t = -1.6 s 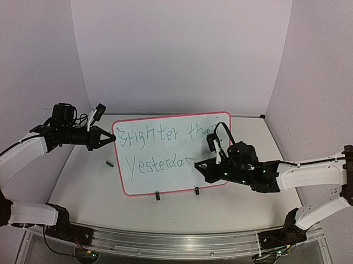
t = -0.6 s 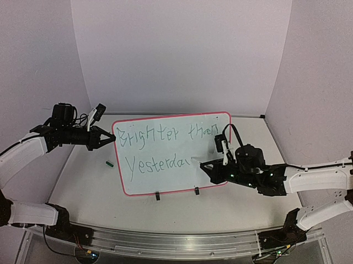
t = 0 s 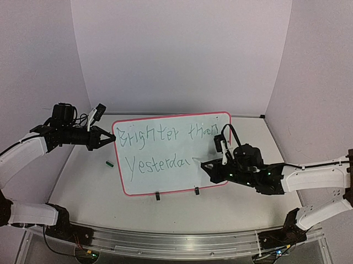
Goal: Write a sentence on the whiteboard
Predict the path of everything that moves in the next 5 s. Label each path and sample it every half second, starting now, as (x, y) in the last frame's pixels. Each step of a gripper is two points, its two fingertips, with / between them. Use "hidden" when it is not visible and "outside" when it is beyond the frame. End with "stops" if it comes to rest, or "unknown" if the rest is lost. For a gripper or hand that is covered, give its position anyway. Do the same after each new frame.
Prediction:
white marker pen: (204, 164) (202, 171) (199, 179) (207, 168) (208, 169) (209, 160) (210, 151) (210, 150) (207, 152) (206, 156) (206, 159)
left gripper: (115, 136)/(115, 139) (116, 136)/(116, 139) (116, 136)/(116, 139) (116, 136)/(116, 139) (116, 136)/(116, 139) (117, 142)/(117, 145) (113, 143)/(113, 146) (102, 137)/(101, 140) (103, 152)/(100, 154) (105, 156)/(101, 158) (107, 159)/(103, 161)
right gripper: (201, 163)/(201, 166) (198, 170)/(198, 173) (196, 177)/(196, 181) (203, 167)/(203, 170) (205, 167)/(205, 170) (206, 158)/(206, 162) (207, 149)/(207, 153) (207, 149)/(206, 152) (204, 151)/(203, 154) (204, 155)/(203, 158) (203, 158)/(203, 161)

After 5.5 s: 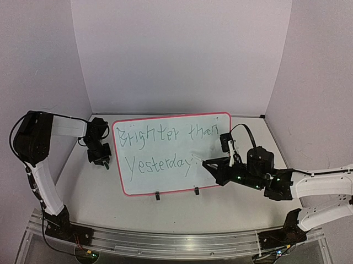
white marker pen: (205, 162) (207, 161) (208, 161) (208, 161) (201, 161) (188, 160) (165, 148) (141, 136) (140, 132) (140, 129) (140, 126)
green marker cap: (106, 166) (106, 167) (106, 168) (106, 168) (101, 152) (97, 132) (102, 116) (107, 100) (122, 105) (125, 107) (127, 109)
left gripper: (109, 163)/(104, 165) (109, 164)/(104, 166) (109, 166)/(105, 168) (108, 167)/(104, 168) (103, 151)/(100, 153) (97, 129)/(96, 132) (102, 112)/(101, 116) (107, 96)/(106, 100) (121, 99)/(121, 104) (124, 102)/(124, 106) (126, 103)/(126, 108)
right gripper: (203, 161)/(202, 164) (205, 160)/(204, 163) (205, 160)/(205, 163) (205, 160)/(205, 163) (199, 160)/(198, 164) (187, 158)/(185, 162) (164, 145)/(161, 150) (140, 133)/(137, 137) (139, 128)/(134, 131) (140, 125)/(135, 128) (140, 123)/(134, 126)

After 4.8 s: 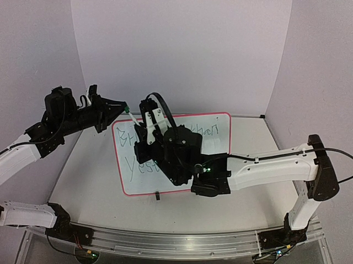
white marker pen: (140, 126) (140, 127) (140, 128) (140, 128) (139, 127) (136, 126) (132, 124) (131, 122) (130, 120) stops
right gripper: (140, 123)/(135, 126) (140, 124)/(134, 127) (140, 124)/(135, 127) (140, 124)/(135, 127) (140, 123)/(134, 126) (137, 122)/(132, 123) (134, 120)/(129, 122) (133, 118)/(128, 120) (132, 116)/(127, 118) (131, 114)/(125, 115) (131, 112)/(125, 114)

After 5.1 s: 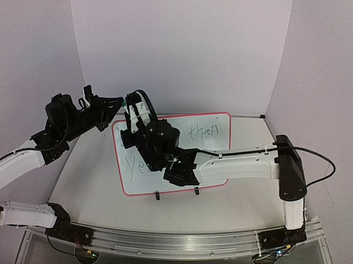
white marker pen: (131, 117) (149, 118) (154, 119) (151, 122) (147, 120) (141, 114) (145, 111) (131, 95) (98, 97) (94, 148) (97, 165)
green marker cap: (124, 103) (141, 103) (143, 106) (140, 111) (136, 110) (131, 103) (134, 98) (120, 82) (91, 86) (92, 137) (98, 154)
left gripper: (123, 98)/(122, 103) (125, 90)/(122, 102) (134, 99)/(130, 110) (140, 103)/(138, 113) (141, 103)/(140, 109) (136, 96)/(135, 102) (140, 91)/(140, 96) (124, 77)/(124, 81) (93, 82)/(91, 85) (94, 135)/(90, 137) (99, 151)/(95, 153)
right gripper: (131, 112)/(125, 114) (149, 113)/(144, 116) (155, 116)/(150, 121) (151, 119)/(146, 124) (147, 117)/(142, 122) (141, 111)/(136, 115) (156, 112)/(141, 122) (188, 100)/(174, 119) (226, 85)/(227, 106) (255, 103)/(254, 120) (253, 119)/(252, 136)

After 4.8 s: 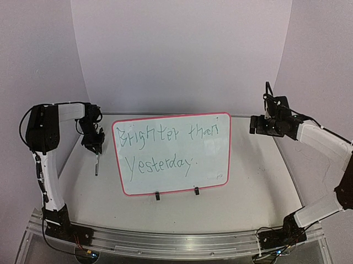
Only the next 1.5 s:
left gripper: (100, 153)/(96, 153) (95, 147)/(93, 153) (89, 141)/(90, 152) (85, 136)/(88, 151)
right gripper: (252, 116)/(251, 133) (256, 126)/(255, 143) (260, 136)/(259, 152) (263, 143)/(262, 160)

